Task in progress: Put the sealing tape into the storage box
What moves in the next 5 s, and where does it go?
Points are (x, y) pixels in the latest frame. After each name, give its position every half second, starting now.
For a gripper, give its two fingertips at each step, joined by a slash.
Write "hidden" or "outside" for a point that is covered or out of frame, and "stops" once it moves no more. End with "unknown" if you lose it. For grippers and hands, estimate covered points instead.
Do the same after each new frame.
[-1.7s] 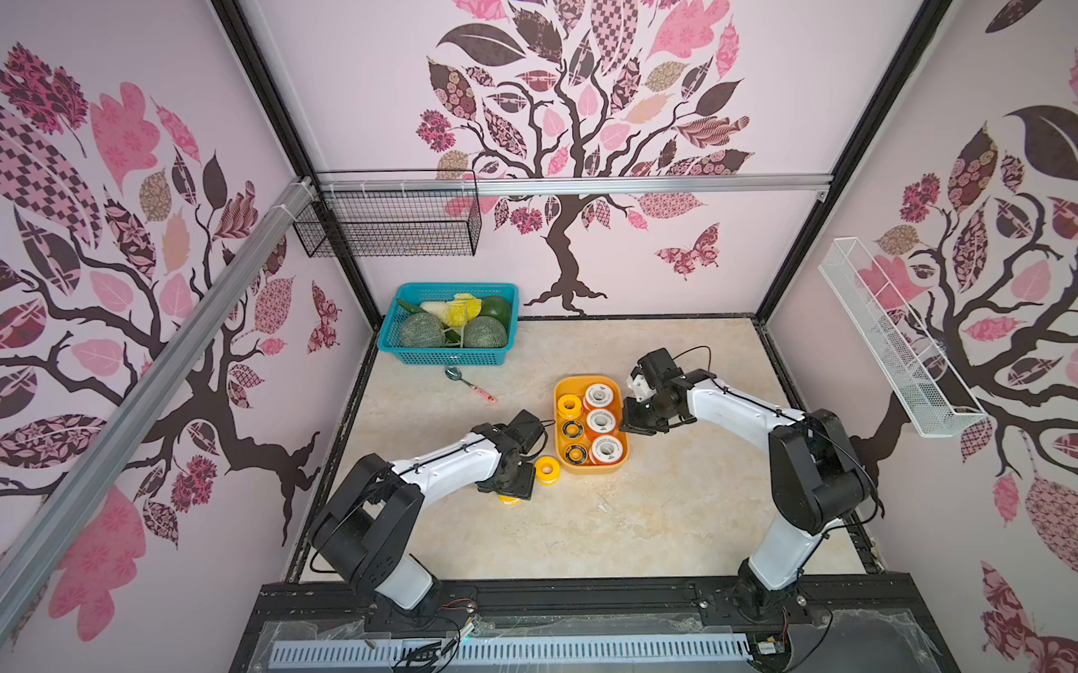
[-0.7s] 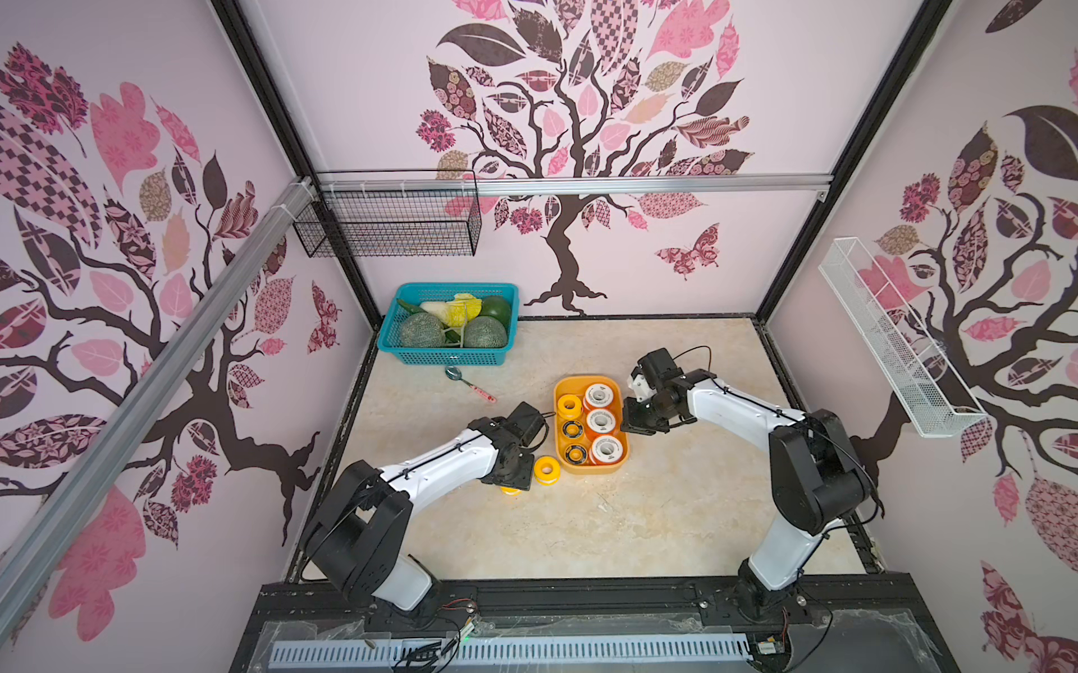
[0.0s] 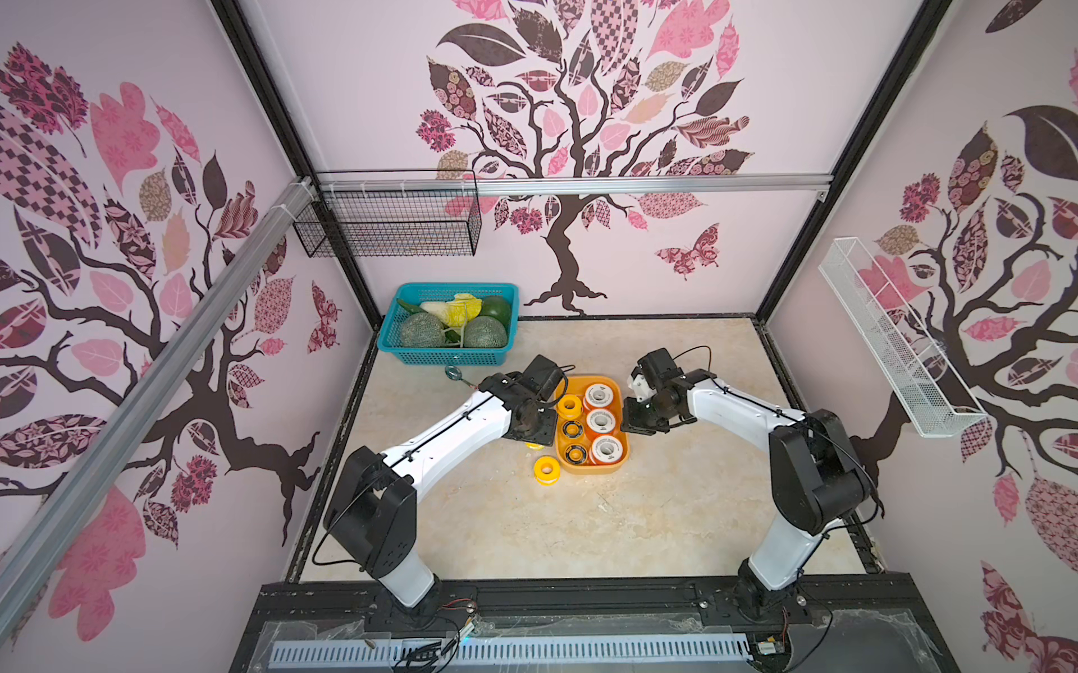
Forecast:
yellow sealing tape roll: (536, 437) (548, 433) (560, 429) (570, 425) stops
robot's left gripper: (524, 430)/(548, 435) (544, 412)/(568, 417) (559, 413)/(582, 419) (559, 416)/(582, 422) stops

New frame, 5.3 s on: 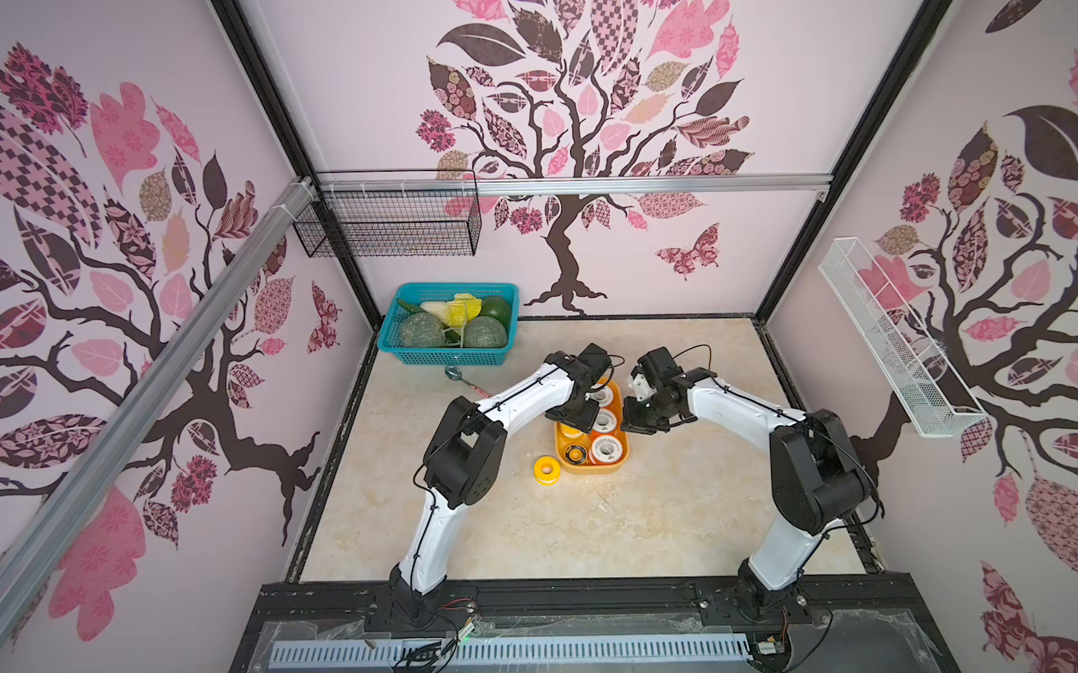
robot's left gripper: (561, 417)/(584, 426) (558, 413)/(586, 423) (556, 400)/(584, 410) (513, 413)/(543, 417) (517, 455)/(548, 462) (528, 467)/(561, 477) (530, 466)/(561, 479) (534, 465)/(562, 477) (535, 464)/(558, 474) (530, 457)/(553, 466) (528, 435)/(553, 444)

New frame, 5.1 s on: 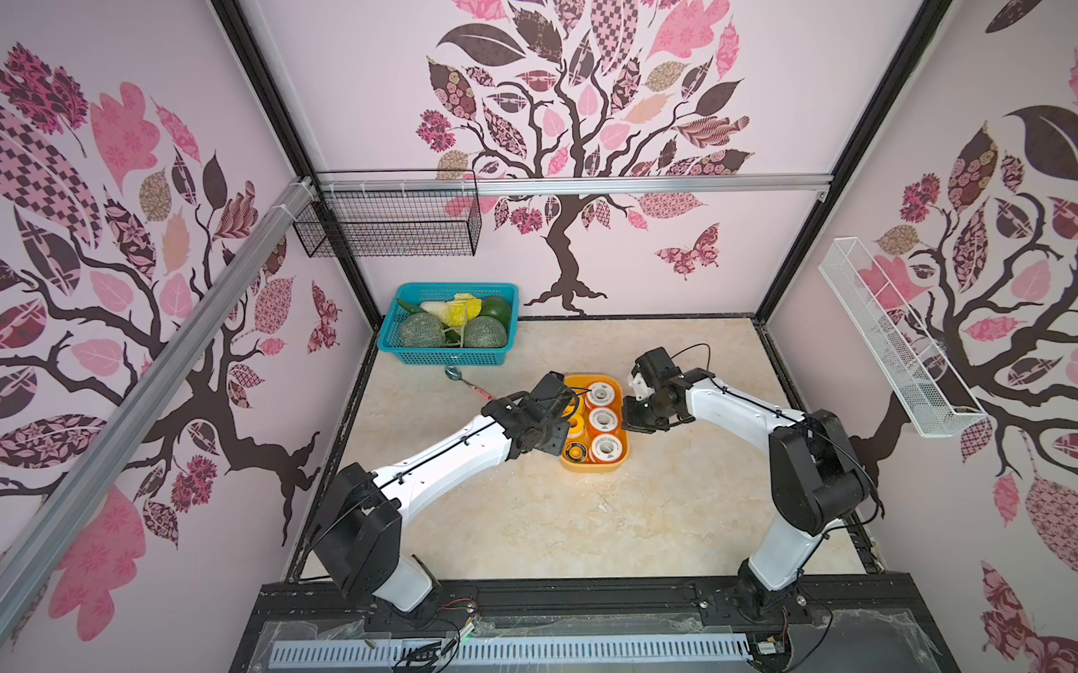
robot's left gripper: (535, 427)/(560, 436) (561, 426)/(585, 435) (562, 435)/(586, 445) (562, 438)/(585, 448) (565, 440)/(587, 451) (564, 438)/(588, 450) (563, 436)/(587, 448) (560, 430)/(585, 442) (521, 406)/(551, 412) (460, 396)/(504, 395) (413, 401)/(455, 390)
robot's right gripper: (623, 426)/(627, 427) (623, 426)/(627, 427) (623, 426)/(627, 427) (623, 426)/(627, 427) (623, 426)/(627, 427) (623, 426)/(627, 427) (623, 426)/(627, 427) (623, 426)/(627, 427) (619, 422)/(632, 424) (635, 389)/(667, 390) (701, 384)/(744, 393)

